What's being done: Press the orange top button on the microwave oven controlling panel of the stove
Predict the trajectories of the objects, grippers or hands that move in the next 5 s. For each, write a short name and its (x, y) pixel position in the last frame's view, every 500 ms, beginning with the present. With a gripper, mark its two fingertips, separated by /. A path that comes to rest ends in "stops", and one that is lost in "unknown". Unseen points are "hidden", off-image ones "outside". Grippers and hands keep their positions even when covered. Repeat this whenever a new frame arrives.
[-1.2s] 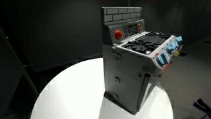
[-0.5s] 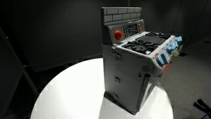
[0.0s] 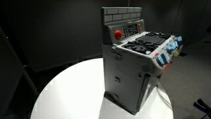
black robot gripper: (207, 31)/(208, 31) (187, 28)/(189, 29) (173, 27)/(175, 28) (162, 27)/(163, 28) (151, 27)/(152, 27) (144, 26)/(145, 27) (141, 25)/(142, 26) (144, 25)/(146, 26) (158, 25)/(160, 25) (172, 25)/(174, 25) (192, 23)/(194, 24)

